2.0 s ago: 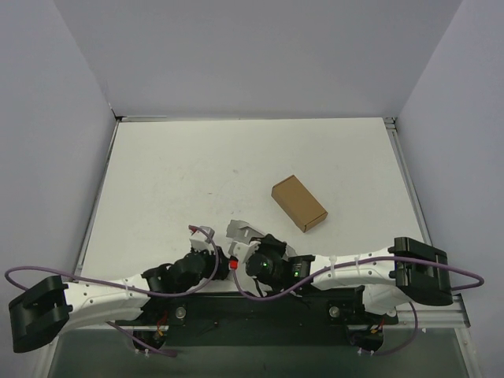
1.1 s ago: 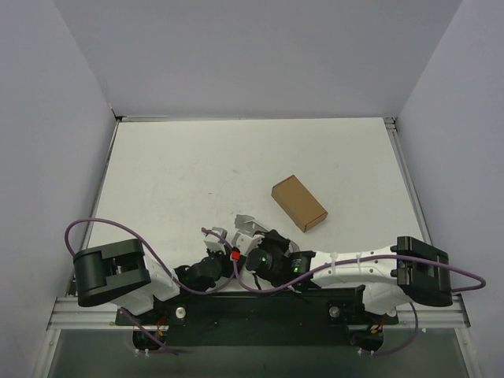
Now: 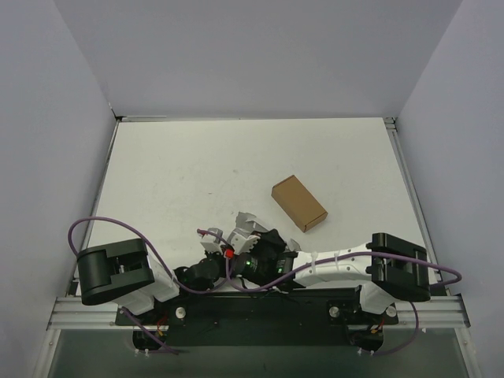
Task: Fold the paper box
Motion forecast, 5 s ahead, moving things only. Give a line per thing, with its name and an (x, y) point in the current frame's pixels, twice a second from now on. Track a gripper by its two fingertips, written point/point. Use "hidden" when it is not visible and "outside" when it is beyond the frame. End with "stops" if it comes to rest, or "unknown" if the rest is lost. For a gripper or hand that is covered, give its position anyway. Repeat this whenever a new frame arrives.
white paper box blank: (262, 252) (263, 253) (268, 250) (272, 248) (272, 248) (270, 249) (267, 250) (265, 250) stops
robot's left gripper: (243, 257)/(246, 258) (243, 258)/(245, 258) (244, 259)/(246, 259) (245, 259)/(246, 260) (243, 261)/(245, 261) (242, 261)/(243, 261) (240, 260)/(241, 261) (239, 261)/(240, 261) (233, 263)/(235, 263) stops
robot's right gripper: (272, 234)/(274, 231) (269, 238)/(271, 235) (268, 239)/(284, 223) (271, 241)/(285, 227) (273, 240)/(280, 234) (270, 240)/(276, 234) (265, 240)/(270, 233) (265, 241)/(269, 235) (263, 248)/(277, 231) (265, 220)/(288, 214) (270, 227)/(290, 219)

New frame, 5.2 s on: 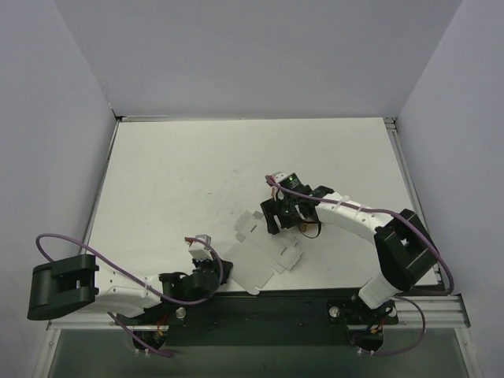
robot's left gripper: (229, 263)/(231, 263) (229, 263)/(230, 263) (229, 263)/(230, 263) (229, 263)/(230, 263) (229, 263)/(230, 263) (219, 251)/(238, 256) (223, 221)/(239, 233) (236, 220)/(249, 235) (245, 221)/(251, 229) (249, 222)/(250, 223) (251, 224)/(251, 224)
robot's right gripper: (269, 231)/(287, 223) (267, 226)/(273, 222) (269, 226)/(271, 224) (272, 229)/(278, 224) (273, 232)/(276, 230) (266, 228)/(268, 225) stops

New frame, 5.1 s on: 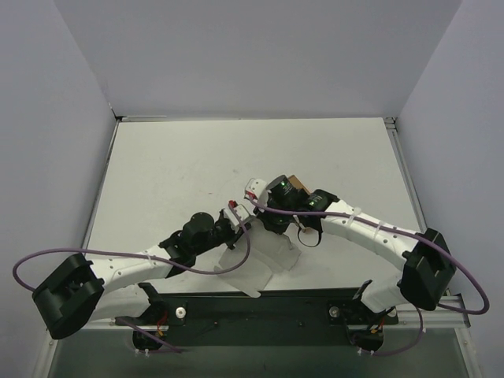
white paper box blank: (257, 253) (257, 253) (257, 254) (257, 254) (256, 254) (246, 248) (242, 246) (242, 246) (247, 240) (253, 230) (252, 217)
robot's left gripper: (250, 225)/(250, 225) (237, 212)/(250, 228) (241, 214)/(252, 231) (251, 217)/(256, 226) (253, 220)/(253, 220) (230, 212)/(230, 212) (223, 211)/(223, 211) (219, 214)/(219, 214) (221, 216)/(221, 216) (231, 223)/(231, 223) (229, 214)/(241, 229)
robot's right gripper: (267, 228)/(268, 225) (268, 230)/(270, 227) (268, 233)/(270, 230) (269, 235)/(271, 232) (268, 236)/(273, 229) (260, 215)/(278, 215) (233, 203)/(241, 216) (233, 203)/(237, 218) (236, 204)/(238, 215) (245, 202)/(247, 210) (249, 201)/(251, 205)

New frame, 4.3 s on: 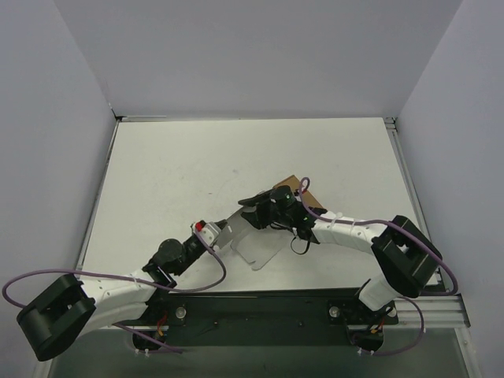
white paper box blank: (254, 234) (252, 221) (251, 208) (252, 210) stops
robot's left gripper: (227, 220)/(227, 220) (233, 220)/(236, 224) (217, 203)/(235, 217) (201, 230)/(217, 233) (202, 219)/(217, 221) (209, 205)/(225, 209) (218, 204)/(232, 210) (226, 198)/(239, 206) (235, 196)/(247, 207) (238, 191)/(252, 205) (227, 201)/(243, 210)
robot's right gripper: (241, 201)/(244, 213) (249, 203)/(250, 207) (246, 185)/(247, 188) (248, 186)/(249, 188) (251, 189)/(251, 192) stops

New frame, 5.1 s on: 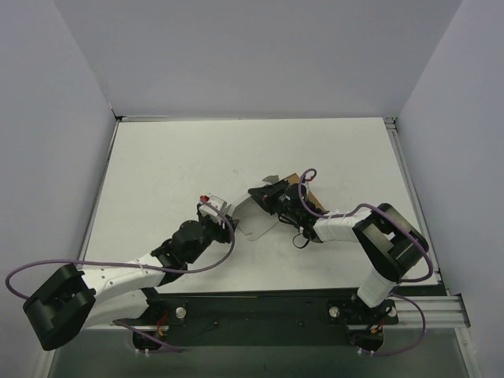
white paper box blank: (255, 209) (255, 209) (255, 209) (258, 208) (261, 207) (252, 210) (241, 214) (243, 213) (244, 213) (253, 212) (259, 212)
brown cardboard box: (302, 202) (302, 202) (302, 201) (304, 200) (306, 198) (306, 193) stops
robot's left gripper: (223, 211)/(238, 219) (202, 219)/(215, 221) (197, 205)/(211, 205) (208, 208)/(221, 210) (215, 206)/(228, 210) (209, 201)/(223, 204) (193, 201)/(208, 201) (194, 210)/(208, 211) (199, 221)/(213, 221) (213, 216)/(227, 219) (224, 216)/(232, 219)
robot's right gripper: (250, 190)/(251, 192) (250, 189)/(251, 192) (251, 191)/(252, 193) (251, 190)/(252, 192) (254, 185)/(255, 188) (250, 185)/(250, 187) (238, 192)/(239, 195) (240, 192)/(241, 194) (241, 191)/(241, 194) (245, 191)/(245, 193) (248, 190)/(248, 193)

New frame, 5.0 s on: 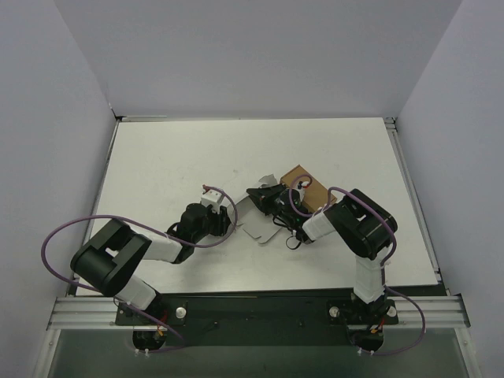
white paper box blank: (258, 212) (263, 211) (268, 211) (269, 213) (270, 215) (271, 217) (272, 218) (273, 219) (274, 222) (275, 225) (272, 229)
robot's left gripper: (223, 216)/(231, 219) (234, 215)/(240, 219) (242, 212)/(249, 217) (240, 213)/(251, 219) (244, 211)/(256, 218) (244, 210)/(257, 216) (247, 211)/(259, 214) (248, 211)/(257, 213) (250, 213)/(257, 215) (250, 214)/(258, 216) (245, 214)/(251, 217)
robot's right gripper: (248, 190)/(248, 193) (251, 189)/(252, 191) (253, 189)/(253, 192) (255, 191)/(256, 194) (257, 196)/(257, 198) (257, 197)/(257, 199) (257, 197)/(258, 199) (259, 198)/(259, 200) (263, 201)/(264, 203) (269, 205)/(270, 208) (268, 213)/(273, 219)

